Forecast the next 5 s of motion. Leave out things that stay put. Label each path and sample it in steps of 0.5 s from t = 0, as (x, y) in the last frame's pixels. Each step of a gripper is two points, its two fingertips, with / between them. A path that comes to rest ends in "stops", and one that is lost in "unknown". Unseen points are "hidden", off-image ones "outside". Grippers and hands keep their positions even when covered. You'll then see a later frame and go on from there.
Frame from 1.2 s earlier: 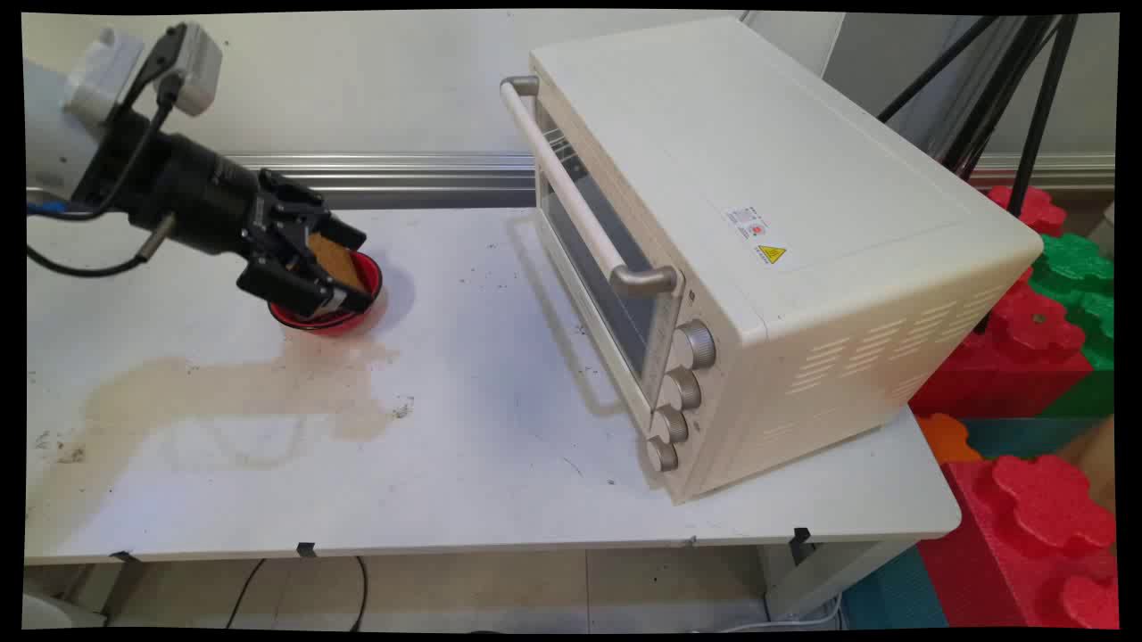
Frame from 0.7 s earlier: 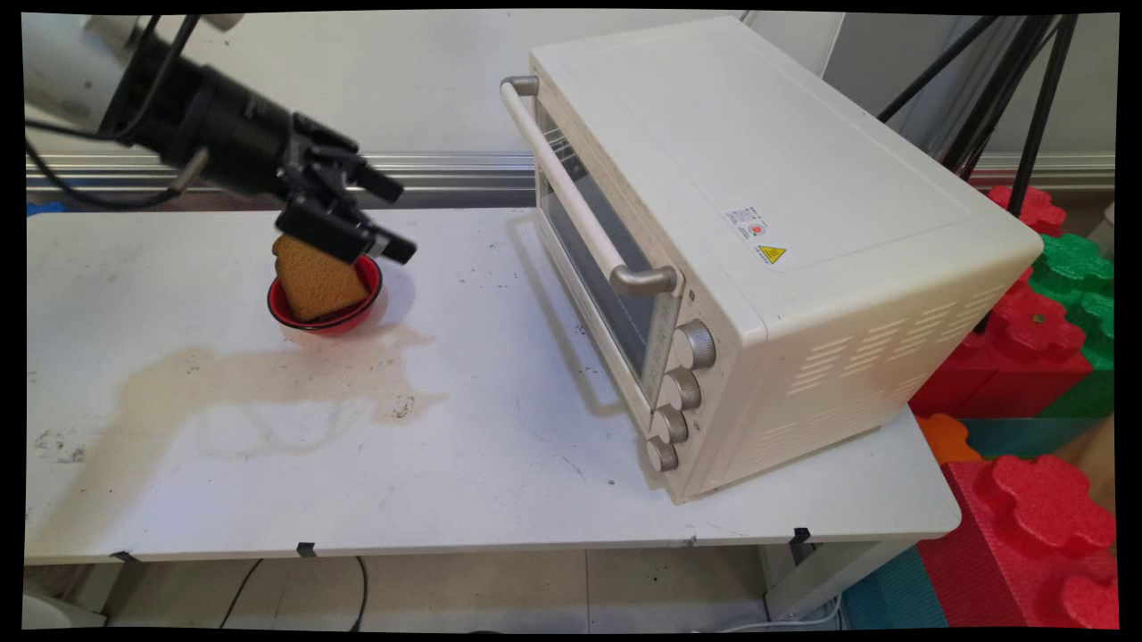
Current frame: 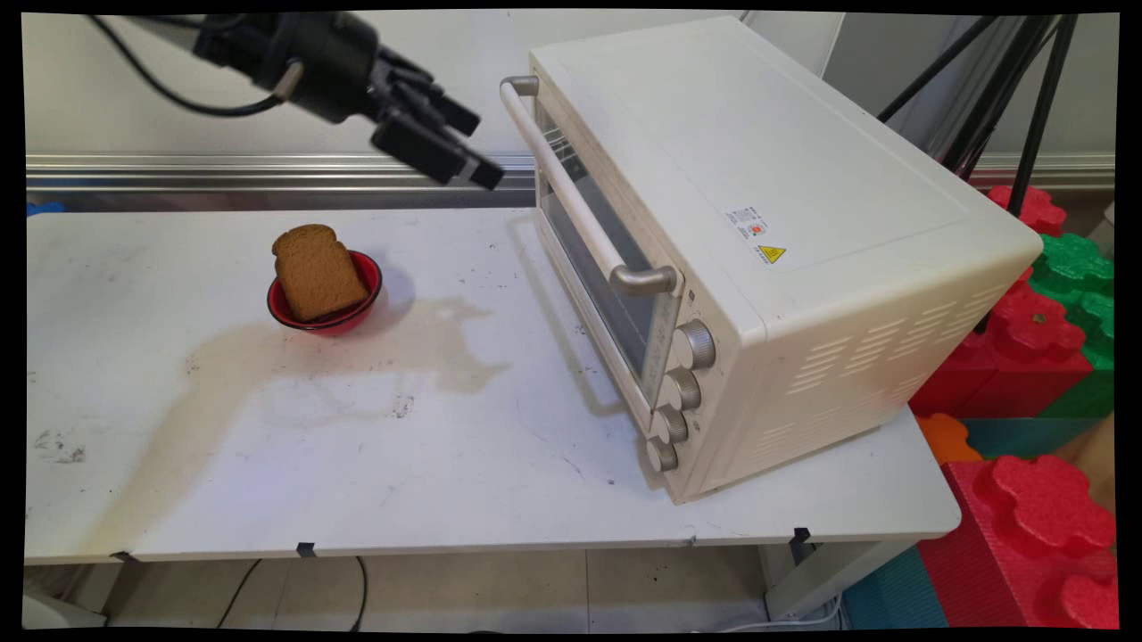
glass oven door with handle: (594, 244) (594, 244) (594, 244) (594, 244) (594, 244) (593, 245) (584, 250) (565, 259) (544, 273) (523, 286) (508, 303)
black robot gripper: (498, 180)/(476, 125) (546, 160)/(520, 105) (565, 155)/(549, 121) (581, 152)/(575, 140) (590, 166)/(584, 154) (593, 181)/(587, 169) (578, 195)/(573, 182) (544, 213)/(538, 200) (505, 242)/(500, 229) (466, 271)/(463, 258) (437, 301)/(433, 289)

